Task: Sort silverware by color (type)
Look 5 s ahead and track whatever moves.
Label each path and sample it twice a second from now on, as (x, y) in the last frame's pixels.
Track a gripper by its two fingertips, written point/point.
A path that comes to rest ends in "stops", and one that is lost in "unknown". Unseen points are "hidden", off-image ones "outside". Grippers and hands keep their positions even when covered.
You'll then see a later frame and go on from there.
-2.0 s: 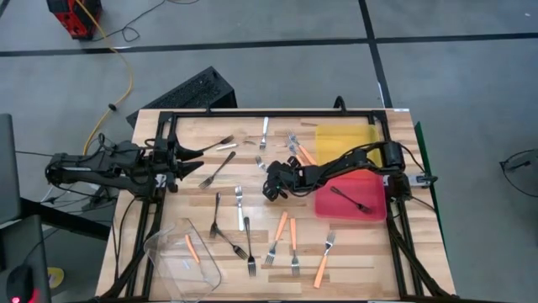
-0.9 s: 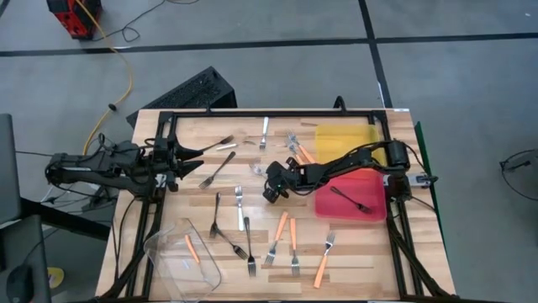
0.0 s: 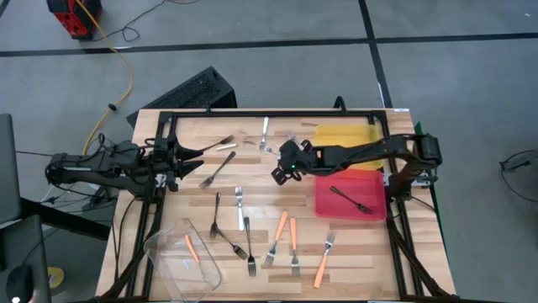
white-handled fork: (277, 155) (302, 143) (331, 137) (339, 135) (339, 138) (346, 146) (349, 150) stops
robot's right gripper: (278, 160)/(280, 158) (300, 148)/(302, 146) (328, 140)/(331, 138) (343, 140)/(346, 137) (340, 141)/(342, 139) (344, 147)/(346, 145) (346, 150)/(349, 148) (350, 152)/(353, 149) (350, 152)/(353, 149) (348, 153)/(354, 149) (343, 143)/(349, 138)

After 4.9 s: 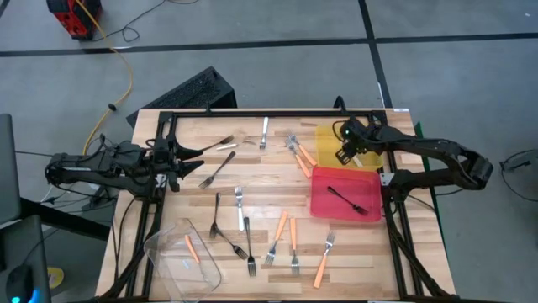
robot's right gripper: (346, 147)/(351, 143) (317, 148)/(320, 144) (304, 158)/(306, 155) (295, 156)/(300, 148) (297, 150)/(302, 144) (296, 148)/(301, 141) (298, 147)/(302, 138) (297, 151)/(301, 142) (300, 153)/(304, 144) (302, 151)/(304, 148) (299, 147)/(300, 145)

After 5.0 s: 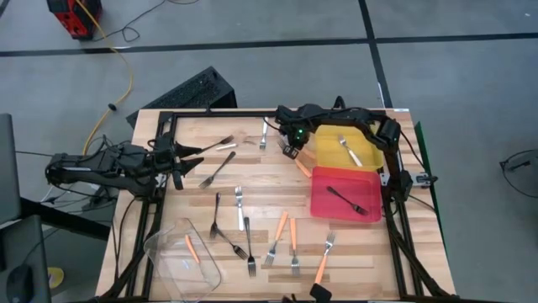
orange-handled fork: (298, 148) (291, 147) (279, 151) (249, 177) (227, 205) (211, 235) (205, 247) stops
robot's right gripper: (299, 147)/(300, 145) (292, 140)/(293, 138) (273, 151)/(274, 149) (246, 178)/(247, 175) (217, 206)/(216, 203) (197, 241)/(195, 237) (196, 250)/(193, 247) (197, 258)/(194, 255) (195, 254)/(192, 252) (196, 252)/(194, 250) (198, 250)/(195, 248)

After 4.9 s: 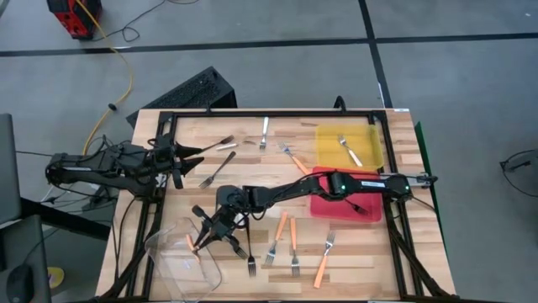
robot's right gripper: (197, 249)/(194, 247) (198, 252)/(196, 250) (201, 253)/(198, 250) (200, 251)/(196, 248) (201, 251)/(193, 245) (201, 235)/(193, 227) (255, 189)/(249, 179) (304, 219)/(300, 210) (330, 262)/(327, 254) (323, 277)/(318, 268) (324, 277)/(315, 265)

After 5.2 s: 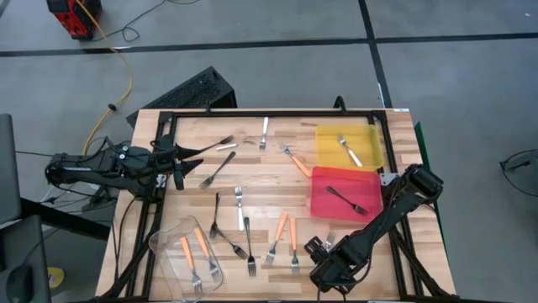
orange-handled fork: (324, 259) (324, 259) hidden hidden hidden hidden hidden (253, 213) (243, 213) (234, 221) (228, 232)
robot's right gripper: (326, 277)/(317, 265) (326, 277)/(316, 266) (324, 273)/(317, 266) (319, 269)/(316, 265) (318, 269)/(315, 265) (316, 266)/(313, 261) (294, 250)/(292, 245) (259, 229)/(257, 224) (233, 209)/(232, 204) (227, 224)/(225, 219) (233, 242)/(230, 236)

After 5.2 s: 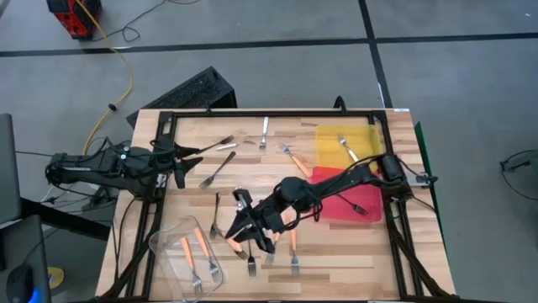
orange-handled fork: (227, 238) (208, 259) (202, 258) (204, 258) (207, 260) (208, 259) (207, 256) (207, 258) (205, 256) (202, 259) (196, 262)
robot's right gripper: (229, 246)/(226, 241) (212, 267)/(208, 263) (206, 264)/(201, 261) (211, 267)/(206, 264) (212, 266)/(207, 265) (213, 268)/(209, 267) (211, 263)/(207, 263) (210, 265)/(207, 265) (208, 261)/(204, 261) (207, 261)/(200, 261) (196, 257)/(190, 255)

